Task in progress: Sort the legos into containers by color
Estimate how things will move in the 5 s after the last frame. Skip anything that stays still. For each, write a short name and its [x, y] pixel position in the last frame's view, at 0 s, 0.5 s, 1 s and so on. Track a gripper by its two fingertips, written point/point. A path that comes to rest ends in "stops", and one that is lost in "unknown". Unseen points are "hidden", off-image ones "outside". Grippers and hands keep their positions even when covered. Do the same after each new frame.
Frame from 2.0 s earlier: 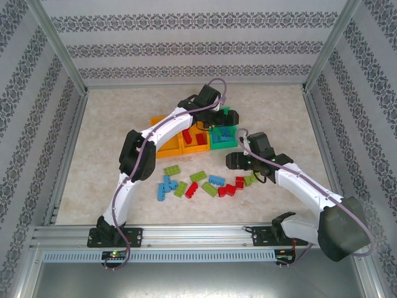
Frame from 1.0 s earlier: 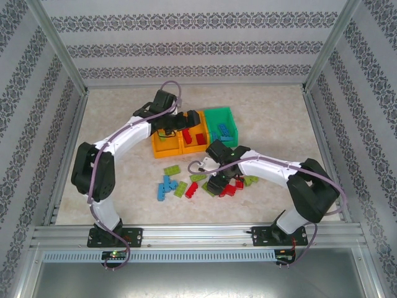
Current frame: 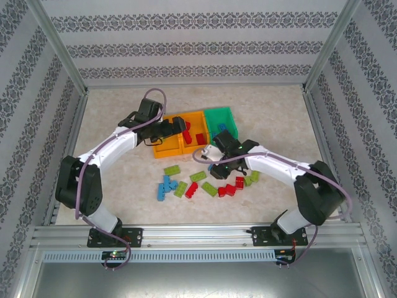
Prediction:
long blue brick: [215, 170] hidden [220, 128] [219, 128] [216, 127] stops
long blue brick: [167, 183] [167, 183] [167, 183] [167, 183] [167, 183] [167, 183] [167, 183] [166, 183] [168, 178] [194, 151] [215, 133]
robot's left gripper: [164, 134]/[183, 128] [155, 143]/[175, 138] [146, 161]/[167, 159] [146, 178]/[166, 178] [152, 181]/[168, 180] [159, 178]/[172, 178] [164, 179]/[171, 179] [165, 179]/[170, 179] [166, 173]/[172, 173] [187, 145]/[193, 145] [219, 124]/[224, 124]
robot's right gripper: [215, 174]/[217, 170] [222, 139]/[225, 138] [219, 124]/[223, 124] [218, 122]/[226, 122] [216, 122]/[227, 123] [216, 122]/[228, 123] [220, 120]/[234, 122] [225, 122]/[238, 125] [227, 121]/[240, 124] [237, 124]/[251, 128] [243, 137]/[257, 141]

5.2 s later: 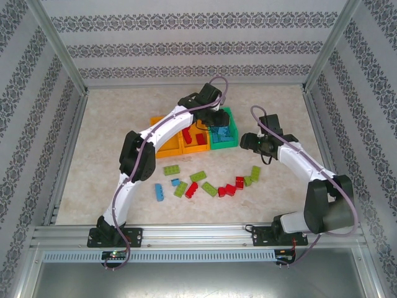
long green brick: [256, 173] [256, 173] [256, 173] hidden [209, 131] [169, 132] [167, 133] [170, 145] hidden hidden hidden
robot's left gripper: [221, 123]/[226, 123] [216, 125]/[226, 125] [209, 119]/[229, 119] [199, 122]/[219, 124] [154, 124]/[177, 122] [125, 145]/[147, 139] [128, 157]/[150, 151] [139, 163]/[160, 158] [154, 170]/[176, 167] [160, 171]/[181, 169] [164, 172]/[181, 170]
robot's right gripper: [245, 143]/[258, 147] [250, 161]/[263, 167] [248, 173]/[261, 178] [248, 173]/[254, 174] [206, 138]/[211, 138] [166, 136]/[171, 137] [164, 135]/[172, 136] [164, 134]/[173, 135] [171, 125]/[184, 126] [214, 128]/[231, 132] [244, 140]/[263, 148]

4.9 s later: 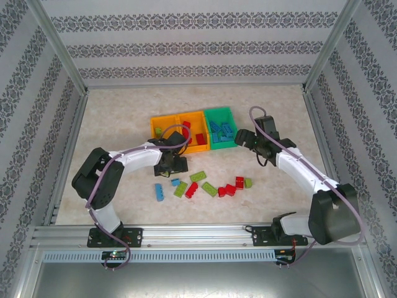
long green brick: [172, 170] [172, 170] hidden hidden [166, 138] hidden hidden hidden hidden hidden [164, 135]
robot's left gripper: [164, 172]/[182, 170] [166, 171]/[179, 170] [166, 140]/[180, 138] [160, 136]/[173, 135] [157, 137]/[175, 135] [158, 137]/[177, 135] [158, 138]/[177, 136] [158, 138]/[177, 136] [157, 140]/[176, 137] [146, 147]/[167, 143] [140, 163]/[161, 160]
robot's right gripper: [240, 138]/[258, 145] [251, 142]/[270, 150] [250, 151]/[268, 158] [250, 157]/[268, 165] [245, 170]/[263, 175] [245, 180]/[259, 183] [246, 185]/[258, 188] [247, 184]/[256, 185] [246, 176]/[251, 176] [194, 137]/[198, 138] [167, 130]/[172, 131]

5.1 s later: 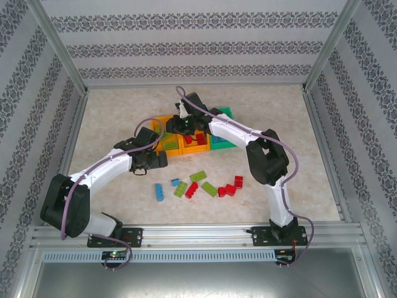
small blue brick: [175, 182] [175, 182] [175, 182] [175, 182] [176, 181] [177, 180] hidden hidden hidden hidden [220, 132]
robot's left gripper: [140, 165]/[162, 162] [156, 168]/[177, 170] [163, 177]/[181, 179] [168, 182]/[184, 181] [173, 183]/[182, 183] [175, 180]/[181, 180] [190, 157]/[196, 157] [216, 135]/[222, 135] [213, 129]/[226, 131] [191, 130]/[213, 133] [149, 171]/[172, 171]
robot's right gripper: [167, 130]/[172, 132] [163, 130]/[174, 133] [178, 129]/[189, 131] [207, 130]/[219, 134] [219, 135]/[232, 140] [222, 138]/[235, 143] [241, 143]/[253, 150] [245, 153]/[258, 160] [246, 155]/[259, 163] [246, 156]/[258, 163] [243, 157]/[256, 164]

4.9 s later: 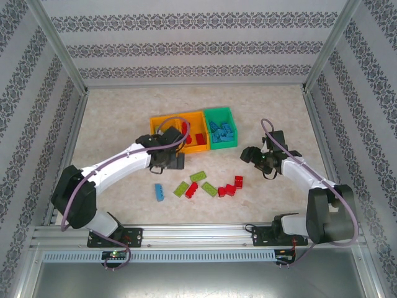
long blue brick: [159, 192] [160, 192] [160, 192] [172, 180] [194, 155] [216, 131] [219, 130] [216, 132] stops
robot's left gripper: [155, 162]/[178, 163] [145, 187]/[165, 183] [153, 189]/[167, 186] [157, 189]/[163, 188] [173, 164]/[178, 164] [214, 128]/[219, 128] [217, 125]/[222, 125] [214, 122]/[225, 122] [205, 125]/[225, 124] [196, 127]/[217, 127] [187, 126]/[208, 126]
robot's right gripper: [244, 158]/[256, 165] [243, 157]/[256, 165] [244, 156]/[257, 164] [244, 157]/[257, 165] [245, 156]/[258, 164] [246, 160]/[259, 168] [240, 173]/[253, 178] [236, 180]/[249, 184] [234, 181]/[248, 184] [236, 181]/[248, 184] [240, 182]/[248, 184]

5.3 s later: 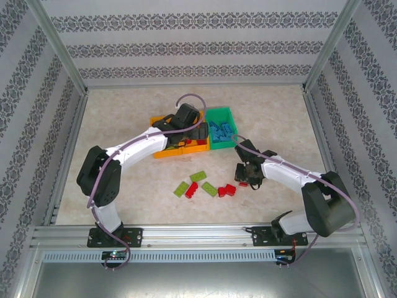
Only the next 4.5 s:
red brick: [244, 181] [223, 155] [206, 138] [196, 133] [189, 143] [189, 143] [189, 143] [189, 143] hidden [189, 143]
long red brick: [192, 190] [192, 190] [192, 190] [192, 190] [192, 190] hidden hidden hidden hidden [197, 131]
robot's left gripper: [181, 130]/[202, 130] [168, 136]/[189, 136] [162, 145]/[183, 146] [168, 160]/[187, 166] [179, 176]/[193, 185] [184, 186]/[195, 194] [187, 188]/[195, 195] [190, 184]/[194, 188] [192, 165]/[196, 168] [195, 128]/[200, 130]
robot's right gripper: [240, 179]/[247, 180] [228, 156]/[234, 158] [196, 130]/[201, 132] [191, 128]/[197, 131] [188, 127]/[198, 132] [191, 124]/[202, 130] [213, 125]/[223, 132] [226, 131]/[237, 139] [230, 142]/[241, 149] [228, 161]/[241, 166]

